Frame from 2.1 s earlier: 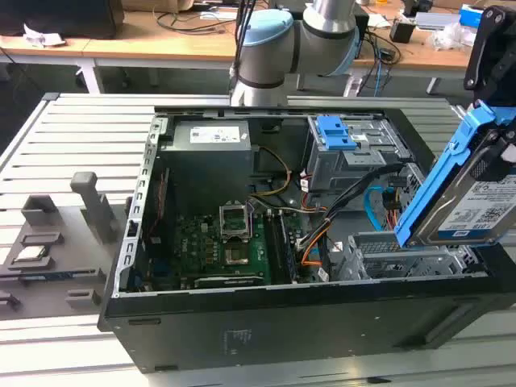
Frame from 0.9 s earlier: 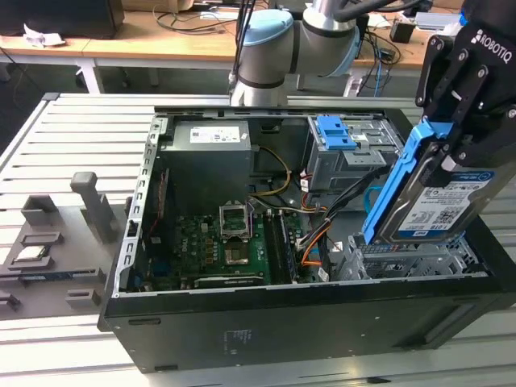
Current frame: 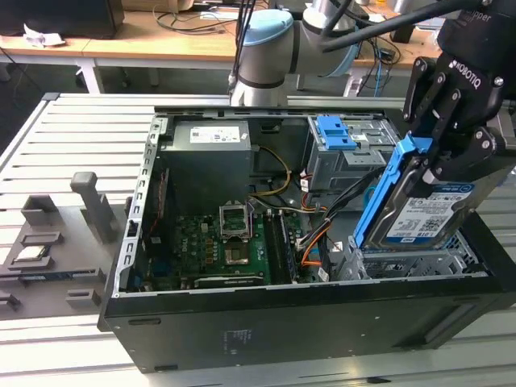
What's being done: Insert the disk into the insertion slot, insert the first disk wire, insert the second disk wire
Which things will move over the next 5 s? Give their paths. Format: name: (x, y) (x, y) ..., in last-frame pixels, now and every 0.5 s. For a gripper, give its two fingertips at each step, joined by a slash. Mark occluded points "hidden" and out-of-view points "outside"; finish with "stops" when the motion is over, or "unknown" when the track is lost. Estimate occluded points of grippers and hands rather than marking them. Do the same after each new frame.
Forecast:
hard disk in blue caddy: (428, 197) (423, 204) (417, 211) (412, 218) (406, 229) (400, 241) (394, 251) (388, 260) stops
black Robotiq gripper: (418, 193)/(414, 181) (413, 202)/(410, 189) (408, 210)/(405, 197) (403, 218)/(401, 205) (402, 220)/(398, 204) (402, 222)/(396, 203) (400, 220)/(394, 203) (398, 217)/(392, 205) (397, 213)/(393, 207) (397, 213)/(393, 207) (404, 211)/(401, 206)

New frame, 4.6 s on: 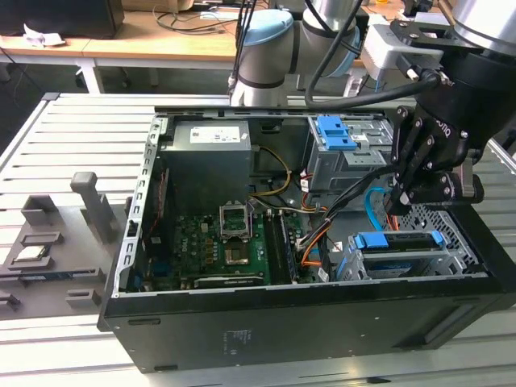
black Robotiq gripper: (397, 213)/(393, 207) (406, 211)/(403, 205) (412, 207)/(409, 201) (415, 200)/(411, 195) (417, 194)/(414, 188) (419, 187)/(416, 181) (416, 185)/(413, 179) (412, 182)/(409, 177) (409, 180)/(406, 174) (406, 177)/(402, 172) (404, 175)/(401, 170)

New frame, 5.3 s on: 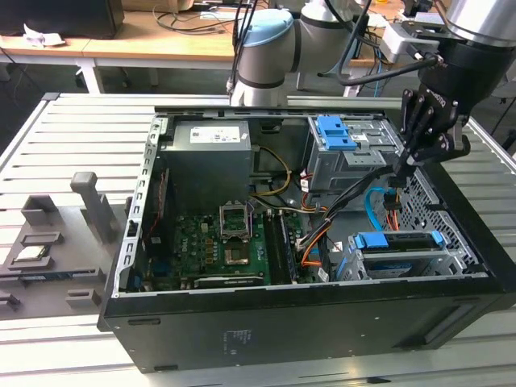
black Robotiq gripper: (403, 174)/(400, 169) (404, 177)/(397, 168) (402, 179)/(395, 168) (401, 182)/(394, 170) (402, 186)/(394, 175) (402, 190)/(395, 180) (400, 190)/(396, 185) (400, 191)/(398, 187) (401, 194)/(399, 189) (405, 202)/(403, 197) (409, 209)/(406, 204)

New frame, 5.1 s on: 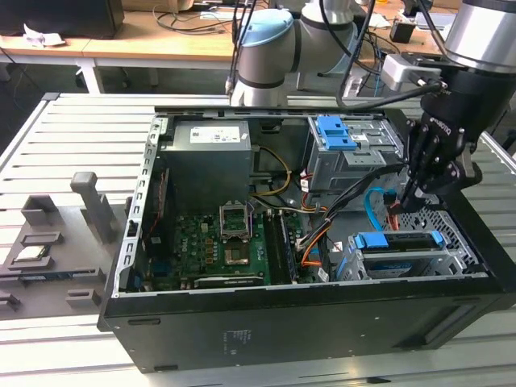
red and orange power wire with black connector: (395, 216) (397, 217) (399, 219) (401, 220) (402, 221) (403, 221) stops
black Robotiq gripper: (410, 210)/(407, 206) (412, 216)/(410, 211) (415, 222)/(413, 217) (417, 225)/(414, 221) (418, 228)/(416, 223) (419, 230)/(417, 225) (420, 232)/(418, 227) stops

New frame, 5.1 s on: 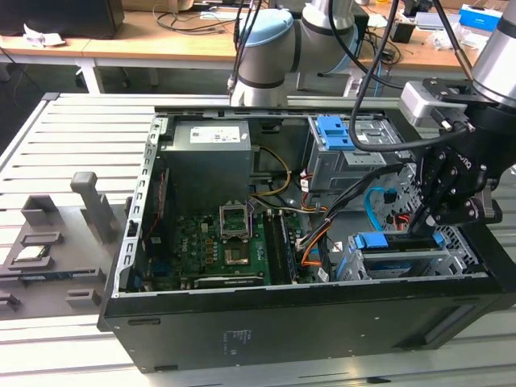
black Robotiq gripper: (419, 235)/(417, 230) (420, 236)/(417, 229) (421, 237)/(416, 228) (422, 238)/(416, 227) (426, 227)/(420, 215) (434, 210)/(428, 199) (436, 208)/(431, 198) stops

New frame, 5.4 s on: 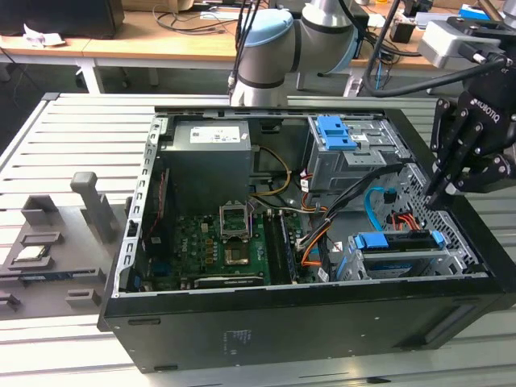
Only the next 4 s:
blue SATA data cable: (374, 204) (374, 204) (374, 204) (374, 205) (376, 207) (379, 210) (382, 213) (385, 216) (386, 215)
black Robotiq gripper: (438, 206)/(431, 194) (423, 199)/(416, 188) (403, 196)/(397, 187) (392, 201)/(389, 195) (390, 208)/(387, 203) (393, 216)/(391, 211) (397, 225)/(394, 220) (400, 233)/(398, 228) (403, 235)/(401, 230)

